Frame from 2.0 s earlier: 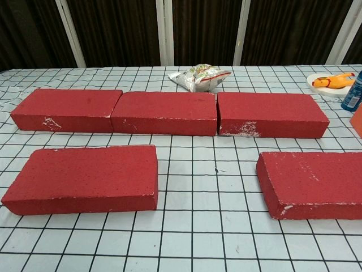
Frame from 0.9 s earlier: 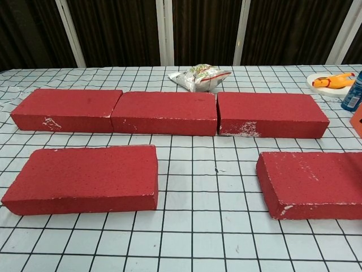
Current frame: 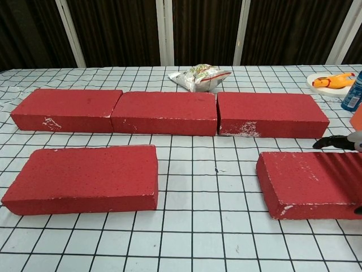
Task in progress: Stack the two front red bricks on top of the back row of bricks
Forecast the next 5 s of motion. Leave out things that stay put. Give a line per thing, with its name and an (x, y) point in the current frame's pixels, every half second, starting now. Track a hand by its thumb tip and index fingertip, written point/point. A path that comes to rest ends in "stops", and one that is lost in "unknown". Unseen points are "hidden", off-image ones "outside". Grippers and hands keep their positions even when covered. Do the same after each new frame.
red brick with chipped corner: (336, 185) (337, 185) (335, 152) (315, 108) (261, 80) (223, 83) (213, 85) (220, 88) (221, 93) (219, 95) (217, 97)
right robot hand: (355, 211)/(314, 147) (352, 210)/(313, 147) (352, 175)/(314, 117) (330, 125)/(302, 73) (264, 89)/(248, 53) (223, 90)/(213, 58) (213, 92)/(205, 62) (220, 96)/(211, 67) (221, 101)/(213, 72) (219, 103)/(211, 74) (217, 105)/(209, 75)

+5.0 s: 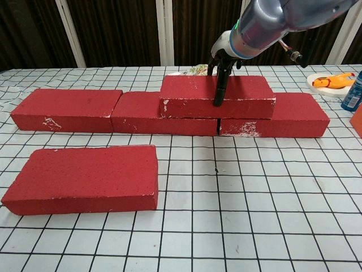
left robot hand: outside outside outside outside outside outside outside outside outside (25, 191)/(63, 118) (55, 199)/(90, 130)
right robot hand: (217, 105)/(209, 75) (216, 105)/(209, 75) (215, 105)/(208, 76) (214, 104)/(208, 75) (213, 104)/(206, 71) (230, 82)/(216, 42) outside outside outside outside outside

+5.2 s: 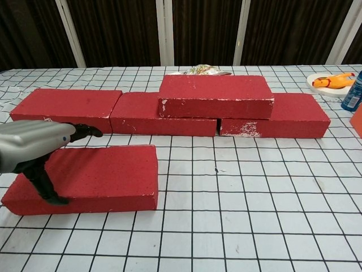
red brick: (85, 180) (85, 180) (74, 160) (59, 107) (55, 65) (65, 62) (73, 66) (84, 75) (93, 82) (98, 86) (101, 89)
left robot hand: (67, 202)/(101, 135) (71, 203)/(103, 138) (60, 182)/(91, 127) (39, 128)/(74, 77) (34, 81)/(69, 39) (48, 73)/(80, 38) (59, 74)/(90, 43) (72, 82)/(100, 54) (81, 89)/(108, 60) (86, 93)/(111, 65) (89, 96)/(114, 68)

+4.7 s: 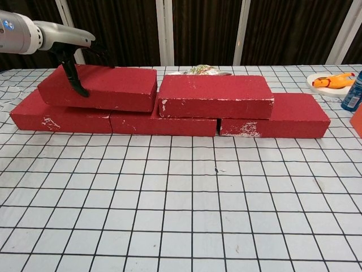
red brick: (100, 88) (102, 90) (103, 91) (105, 92) (107, 93) stops
left robot hand: (87, 95)/(113, 67) (90, 97)/(115, 69) (91, 98)/(116, 70) (93, 100)/(118, 71) (95, 101)/(119, 73) (95, 102)/(120, 73) (95, 102)/(119, 73) (96, 103)/(121, 71) (96, 105)/(123, 69) (87, 101)/(116, 60) (57, 90)/(84, 41)

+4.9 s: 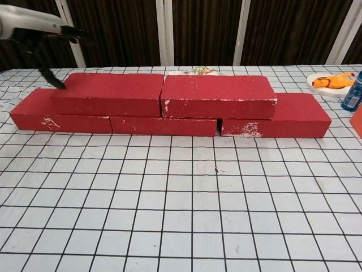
left robot hand: (64, 88)/(92, 39) (26, 99)/(53, 52) (6, 112)/(36, 69) (16, 124)/(49, 85) (24, 127)/(56, 88) (28, 127)/(58, 87) (29, 126)/(60, 87) (29, 125)/(60, 85) (27, 122)/(60, 82) outside outside

